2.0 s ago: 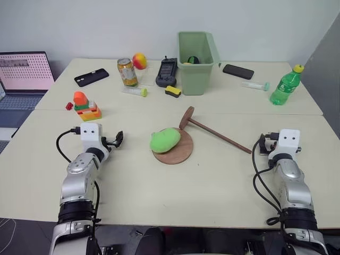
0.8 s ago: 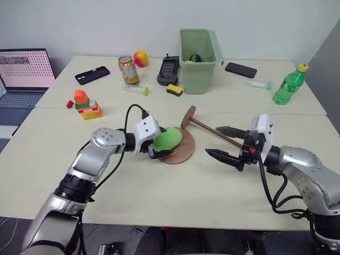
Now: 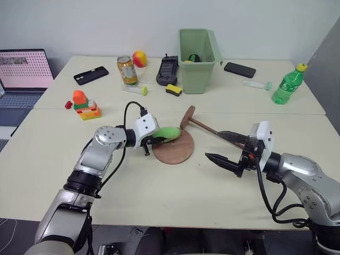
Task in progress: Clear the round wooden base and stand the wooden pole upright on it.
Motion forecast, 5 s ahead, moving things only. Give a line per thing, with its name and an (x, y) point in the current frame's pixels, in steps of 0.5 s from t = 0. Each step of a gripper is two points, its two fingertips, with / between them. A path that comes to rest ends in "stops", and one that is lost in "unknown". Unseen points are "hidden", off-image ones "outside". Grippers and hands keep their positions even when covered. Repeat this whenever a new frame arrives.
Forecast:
green plush toy: (164, 134) (155, 125) (148, 117) (142, 112) (137, 112) stops
wooden pole with disc top: (208, 127) (209, 127) (209, 127) (209, 126) (206, 123) (206, 122) (205, 123) (180, 80) (171, 76) (161, 87) (161, 84)
left gripper: (167, 139)/(161, 131) (154, 126)/(144, 118) (143, 116)/(127, 105) (134, 109)/(115, 97) (153, 143)/(140, 124) (162, 160)/(150, 138) (162, 158)/(149, 136) (160, 180)/(143, 160) (152, 181)/(129, 168) (151, 182)/(128, 168) (150, 177)/(125, 164)
right gripper: (205, 154)/(216, 133) (203, 149)/(213, 129) (201, 144)/(211, 124) (200, 142)/(209, 121) (197, 139)/(207, 122) (198, 137)/(207, 123) (200, 128)/(205, 121) (178, 90)/(182, 87) (161, 88)/(168, 85) (158, 99)/(164, 97) (157, 95)/(164, 92)

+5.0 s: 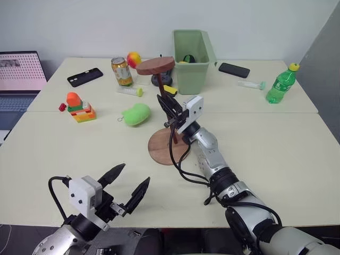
green plush toy: (136, 114) (136, 114) (136, 114) (136, 114) (136, 114) (136, 114) (136, 114) (137, 114) (139, 115) (143, 115) (144, 118)
wooden pole with disc top: (161, 84) (151, 86) (149, 82) (144, 83) (146, 87) (150, 85) (147, 87) (148, 90) (150, 95) (166, 103) (169, 105)
round wooden base: (169, 147) (168, 147) (168, 147) (168, 147) (168, 147) (168, 147) (168, 147) (169, 149) (171, 154) (174, 154) (174, 155)
clear tube with teal cap: (252, 85) (251, 86) (252, 87) (252, 88) (252, 88) (251, 89) (251, 92) (250, 97) (250, 103) (250, 109) (248, 114)
left gripper: (150, 177)/(125, 164) (147, 182)/(124, 169) (144, 189)/(121, 176) (142, 193)/(120, 180) (141, 194)/(120, 180) (141, 197)/(120, 182) (140, 199)/(118, 185) (140, 199)/(118, 185) (141, 193)/(120, 178) (147, 177)/(124, 164) (151, 169)/(127, 156)
right gripper: (157, 95)/(164, 92) (148, 98)/(155, 95) (146, 94)/(152, 91) (141, 97)/(148, 94) (142, 99)/(149, 96) (147, 97)/(154, 95) (144, 99)/(151, 96) (145, 102)/(152, 99) (148, 109)/(155, 106) (160, 119)/(165, 114) (163, 121)/(166, 116)

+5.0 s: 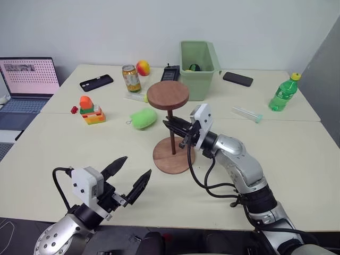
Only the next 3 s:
green plush toy: (144, 118) (143, 122) (143, 122) (142, 123) (142, 123) (139, 120) (137, 114)
wooden pole with disc top: (169, 105) (167, 107) (165, 109) (163, 110) (163, 110) (161, 108) (167, 105)
left gripper: (151, 169)/(127, 156) (153, 168)/(129, 155) (147, 169)/(124, 156) (143, 180)/(121, 167) (147, 174)/(125, 160) (152, 163)/(129, 148) (152, 163)/(129, 148)
right gripper: (163, 121)/(166, 116) (161, 123)/(165, 119) (160, 125)/(164, 121) (158, 126)/(161, 122) (159, 126)/(162, 122) (157, 126)/(160, 121) (165, 151)/(176, 138)

